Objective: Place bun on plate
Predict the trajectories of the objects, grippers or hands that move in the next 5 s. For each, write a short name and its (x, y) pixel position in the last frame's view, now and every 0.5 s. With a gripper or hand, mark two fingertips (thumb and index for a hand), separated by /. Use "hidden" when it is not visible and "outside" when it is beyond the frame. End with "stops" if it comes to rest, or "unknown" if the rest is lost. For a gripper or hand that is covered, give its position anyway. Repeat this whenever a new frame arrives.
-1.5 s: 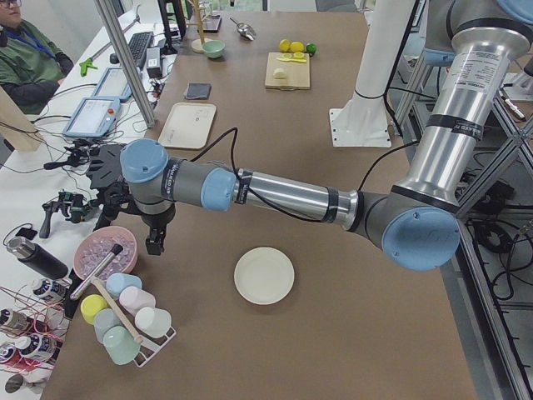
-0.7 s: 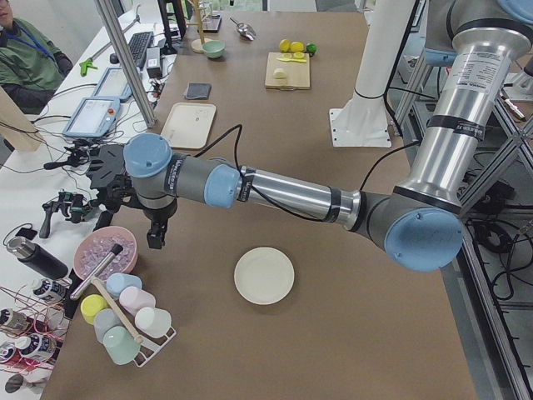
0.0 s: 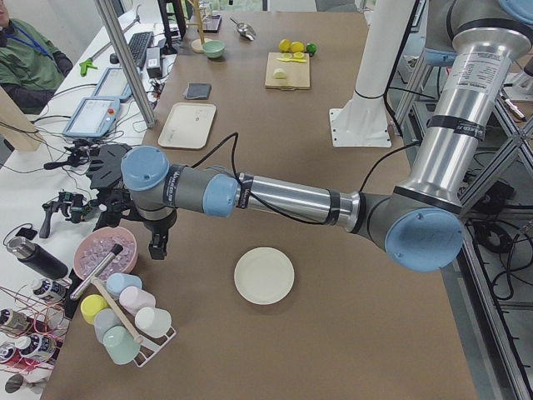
round cream plate: (264, 276) (264, 276) (264, 276) (264, 276) (264, 276) (264, 276) (264, 276) (264, 275) (264, 271) (262, 263) (239, 235)
robot's left gripper: (163, 254)/(169, 223) (165, 256)/(171, 225) (167, 252)/(173, 222) (172, 255)/(179, 225) (198, 274)/(207, 246) (218, 295)/(227, 267) (236, 301)/(244, 275) (238, 303)/(247, 279) (241, 300)/(249, 280) (243, 288)/(244, 284) (228, 266)/(229, 265)

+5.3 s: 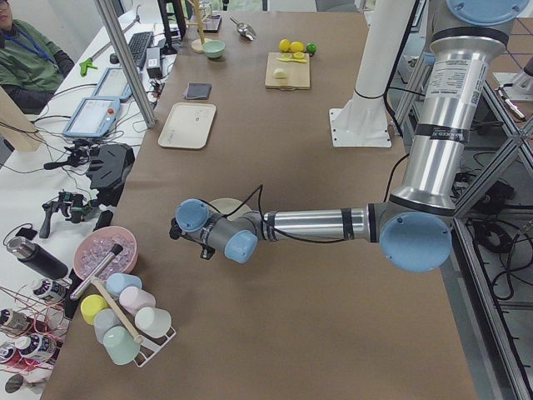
round cream plate: (227, 221) (220, 172) (224, 142) (234, 125) (243, 120) (251, 121) (259, 122) (262, 123) stops
robot's left gripper: (217, 246)/(218, 245) (205, 201)/(206, 200) (214, 154)/(214, 153) (230, 138)/(230, 137) (252, 134)/(252, 133) (262, 133)/(262, 132) (259, 136)/(261, 130) (238, 136)/(243, 118) (212, 145)/(219, 127) (194, 161)/(202, 142) (188, 165)/(197, 146)
robot's right gripper: (225, 10)/(224, 2) (226, 14)/(225, 6) (226, 15)/(225, 8) (226, 15)/(225, 8) (227, 15)/(226, 8) (230, 15)/(229, 8) (233, 16)/(232, 10) (235, 21)/(233, 15) (240, 27)/(238, 23) (250, 40)/(248, 35) (259, 55)/(258, 48)

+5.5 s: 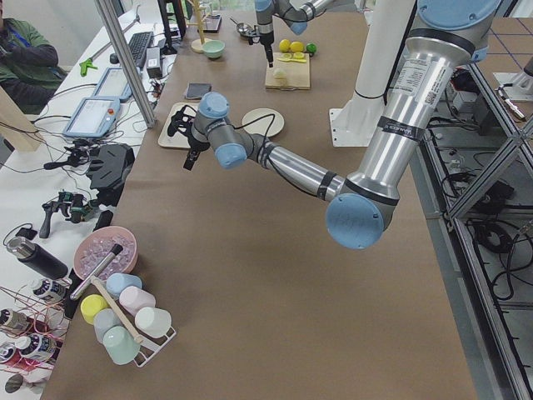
small pale bun: (280, 73) (280, 73) (280, 73) (280, 73) (276, 71) (272, 69) (266, 73) (258, 84) (249, 95) (255, 112) (261, 128)
robot's left gripper: (187, 168)/(197, 149) (187, 166)/(196, 147) (187, 165)/(196, 147) (189, 164)/(198, 146) (190, 163)/(199, 146) (190, 161)/(200, 143) (191, 160)/(200, 143) (189, 165)/(199, 147) (188, 164)/(197, 147) (184, 161)/(194, 143) (177, 156)/(187, 138)
robot's right gripper: (271, 67)/(269, 58) (276, 73)/(274, 64) (278, 75)/(276, 66) (279, 75)/(277, 66) (280, 75)/(279, 70) (277, 71)/(277, 70) (259, 72)/(259, 71) (244, 81)/(243, 81) (249, 97)/(248, 96) (257, 107)/(256, 106) (262, 110)/(256, 104)

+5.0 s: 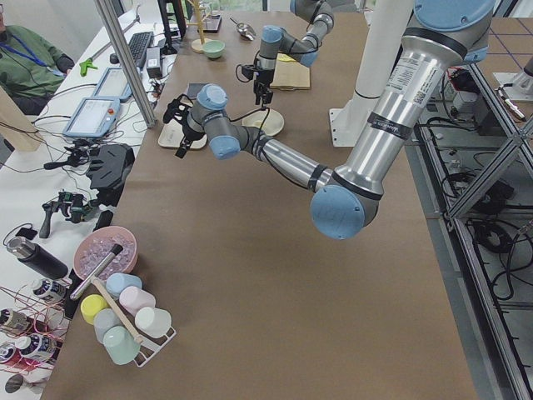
human hand on the right: outside (61, 62)/(67, 66) (65, 57)/(72, 61) (72, 49)/(80, 52) (79, 49)/(87, 52) (86, 59)/(92, 63) stops
robot's left gripper: (178, 156)/(188, 138) (163, 161)/(171, 140) (157, 166)/(163, 142) (149, 182)/(155, 155) (143, 207)/(147, 178) (145, 212)/(145, 183) (149, 214)/(147, 184) (154, 227)/(150, 197) (156, 240)/(155, 210) (163, 254)/(163, 224) (165, 251)/(166, 221)
robot's right gripper: (262, 110)/(256, 105) (258, 103)/(251, 95) (242, 78)/(237, 71) (234, 46)/(228, 39) (231, 23)/(225, 15) (232, 7)/outside (237, 0)/outside outside outside stops

